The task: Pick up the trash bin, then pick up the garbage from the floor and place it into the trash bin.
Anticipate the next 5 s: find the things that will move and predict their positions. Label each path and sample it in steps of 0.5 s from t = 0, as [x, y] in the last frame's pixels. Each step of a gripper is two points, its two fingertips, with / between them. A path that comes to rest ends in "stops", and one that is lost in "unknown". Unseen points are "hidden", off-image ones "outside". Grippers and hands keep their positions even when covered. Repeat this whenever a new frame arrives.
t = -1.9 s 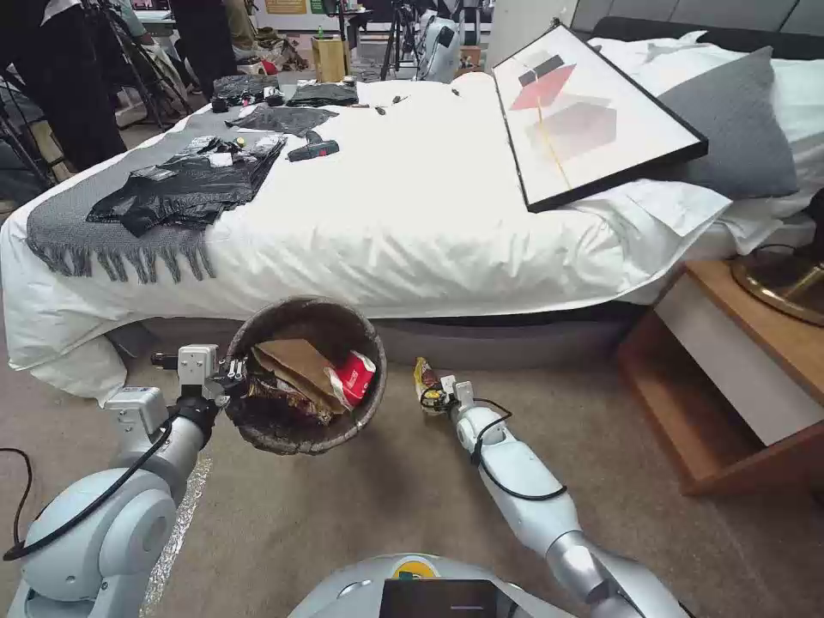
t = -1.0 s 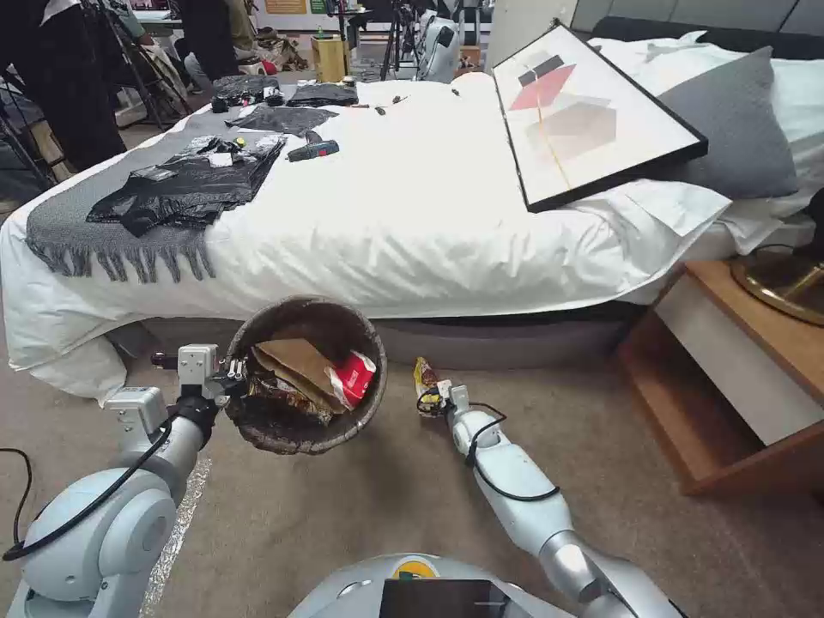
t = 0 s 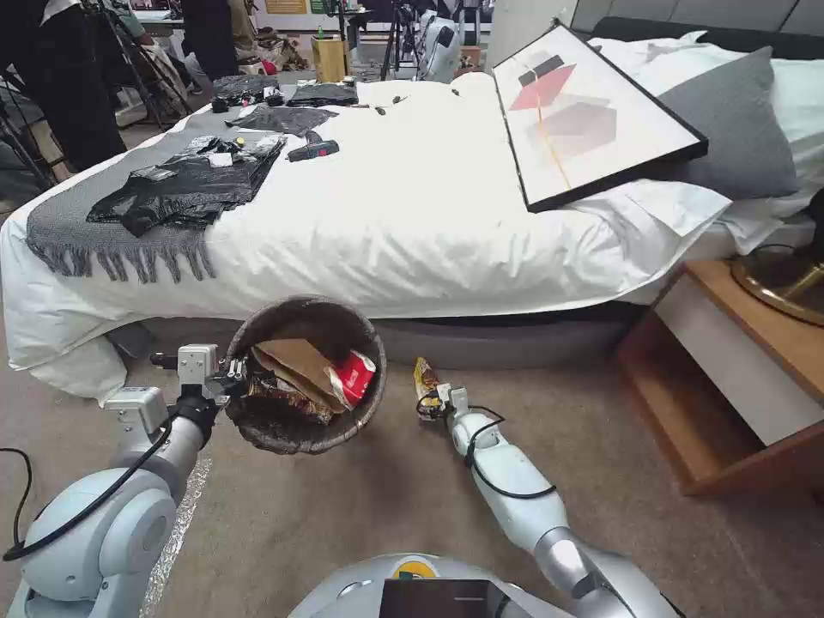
yellow and brown snack wrapper: [429, 388] [429, 388] [426, 385] [422, 384] [422, 368] [420, 326] [395, 295] [317, 318] [277, 345] [284, 349] [291, 352]
robot's right gripper: [448, 398]/[416, 406] [445, 401]/[416, 408] [437, 403]/[420, 407] [427, 404]/[427, 404] [434, 376]/[434, 376] [440, 339]/[440, 339] [423, 303]/[423, 303] [335, 326]/[335, 327] [302, 354]/[301, 354] [310, 343]/[285, 360] [332, 327]/[284, 361]

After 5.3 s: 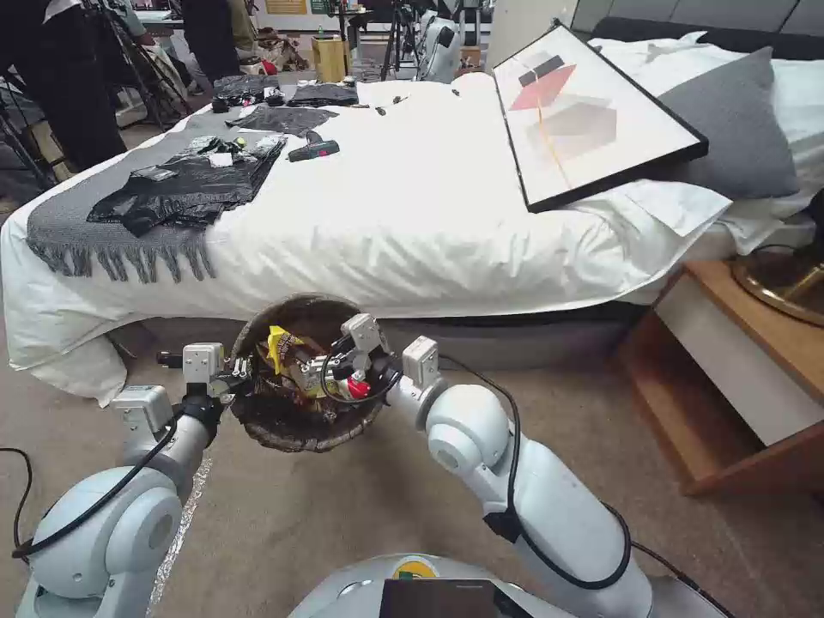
yellow and brown snack wrapper: [295, 354] [292, 381] [289, 381] stops
clear plastic bottle with green label: hidden hidden hidden hidden hidden [373, 402] [394, 402] [415, 404] [436, 406] [449, 407] [449, 407]
robot's right gripper: [337, 319]/[288, 351] [359, 291]/[310, 322] [390, 286]/[341, 313] [457, 280]/[408, 296] [518, 306]/[466, 312] [520, 306]/[468, 312] [519, 306]/[467, 311] [522, 312]/[470, 316] [504, 339]/[458, 338] [478, 367]/[437, 359] [475, 384]/[438, 373]

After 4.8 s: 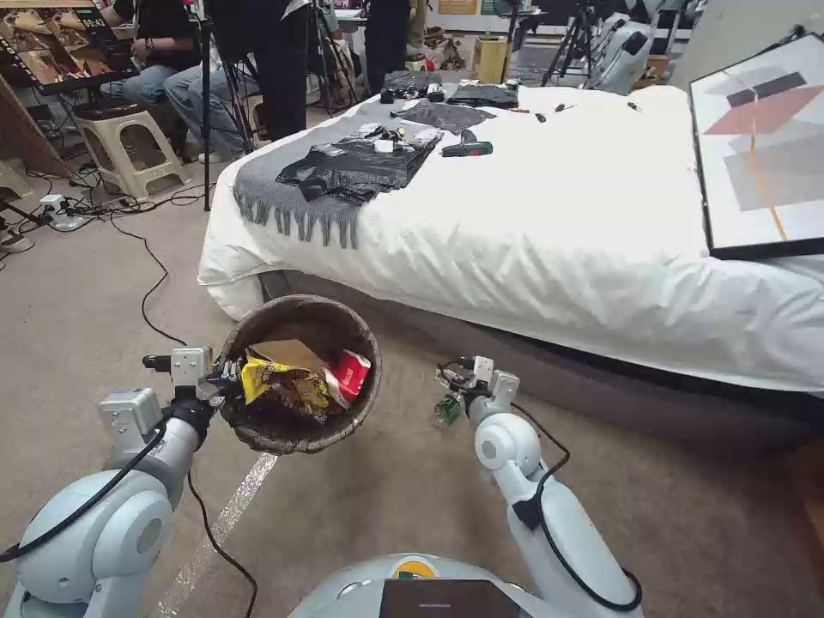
clear plastic bottle with green label: [449, 407] [449, 407] [449, 407] [449, 407] [450, 407] [451, 406] [455, 396] [465, 368] [465, 332] [433, 293] [382, 283]
robot's right gripper: [476, 378]/[438, 367] [474, 388]/[438, 378] [469, 390]/[435, 379] [465, 406]/[433, 392] [466, 413]/[434, 398] [465, 415]/[434, 403] [453, 409]/[440, 405] [469, 378]/[458, 377] [469, 342]/[458, 345] [436, 296]/[424, 302] [377, 290]/[365, 299]

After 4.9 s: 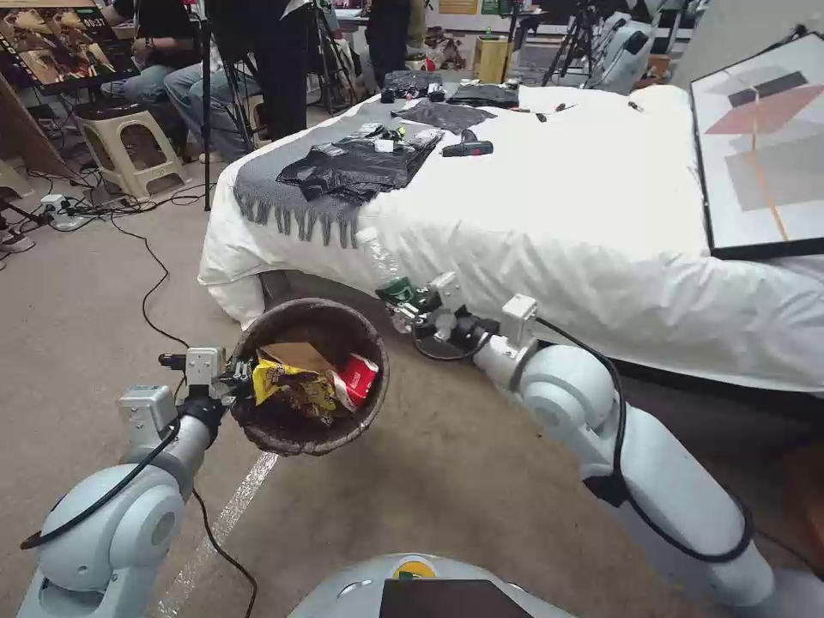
yellow and brown snack wrapper: [295, 388] [294, 388] [294, 386] [292, 388] [291, 391] [292, 392] [290, 393] [287, 394] [285, 394] [278, 393] [276, 389]
clear plastic bottle with green label: [389, 277] [353, 306] [324, 326] [303, 336] [305, 351] [320, 373] [322, 378] [321, 379] [319, 380] [314, 380] [312, 376]
robot's right gripper: [391, 287]/[378, 295] [349, 320]/[337, 330] [334, 339]/[322, 349] [302, 348]/[289, 358] [313, 344]/[284, 364] [327, 319]/[277, 353] [332, 300]/[279, 335] [396, 256]/[346, 284] [496, 266]/[442, 282] [551, 314]/[492, 319] [563, 322]/[503, 325]

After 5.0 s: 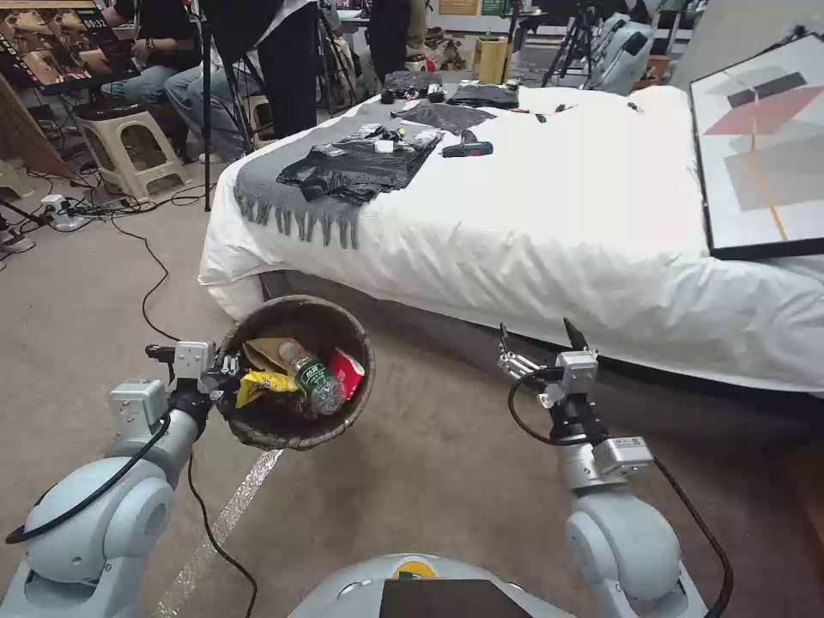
robot's right gripper: [563, 322]/[503, 325] [557, 320]/[500, 323] [557, 324]/[500, 326] [551, 334]/[495, 335] stops

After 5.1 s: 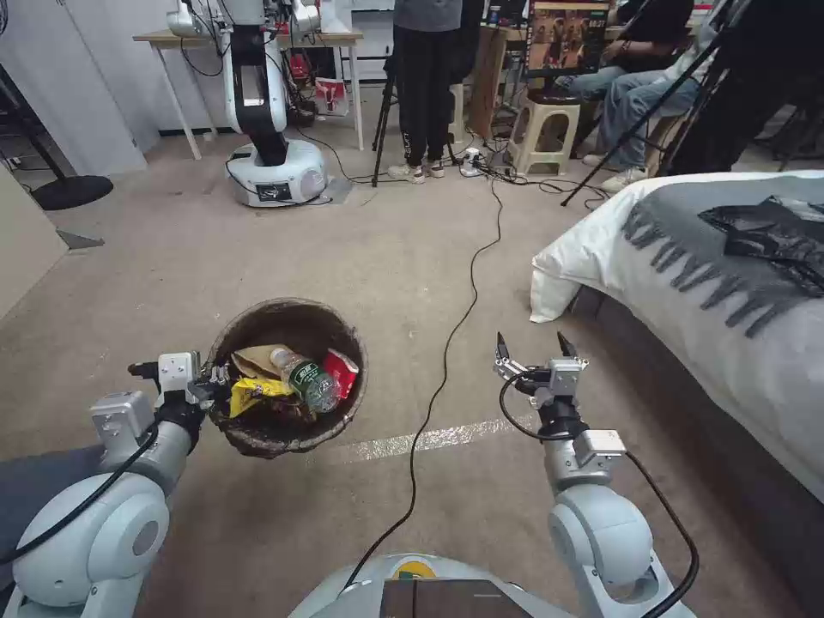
brown lined trash bin: [286, 379] [270, 394] [273, 407] [276, 416] [280, 421] [280, 426] [276, 428] [271, 431] [264, 434] stops
yellow and brown snack wrapper: [268, 397] [257, 412] [261, 422] [266, 429] [271, 434] [275, 436] [276, 436] [272, 437] [255, 443] stops
clear plastic bottle with green label: [305, 379] [291, 390] [292, 399] [294, 405] [298, 410] [298, 411] [293, 409] [285, 408] [270, 411] stops
robot's left gripper: [227, 348]/[228, 348] [210, 373]/[211, 373] [214, 389]/[215, 389] [227, 401]/[228, 400] [230, 408]/[231, 407] [228, 413]/[230, 412] [223, 413]/[236, 407] [203, 415]/[246, 397] [189, 407]/[244, 386] [177, 367]/[237, 355] [175, 334]/[243, 335]

